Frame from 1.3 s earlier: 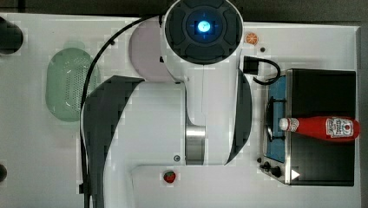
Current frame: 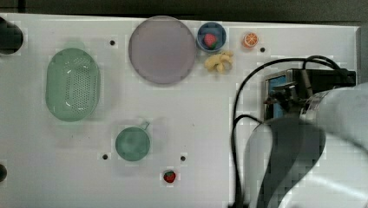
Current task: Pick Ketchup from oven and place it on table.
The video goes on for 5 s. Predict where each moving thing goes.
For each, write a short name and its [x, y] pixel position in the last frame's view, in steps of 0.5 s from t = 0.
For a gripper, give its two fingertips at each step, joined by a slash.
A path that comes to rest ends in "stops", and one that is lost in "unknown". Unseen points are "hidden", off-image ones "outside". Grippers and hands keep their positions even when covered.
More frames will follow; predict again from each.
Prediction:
gripper: [290, 139]/[277, 103] [325, 135]/[322, 102] [340, 140]/[339, 110] [338, 135]/[340, 105] [344, 137]/[346, 116] [309, 119]/[305, 97] [198, 78]/[182, 57] [191, 105]/[179, 90] [207, 125]/[196, 109] [202, 132]/[189, 115] [204, 102]/[188, 79]

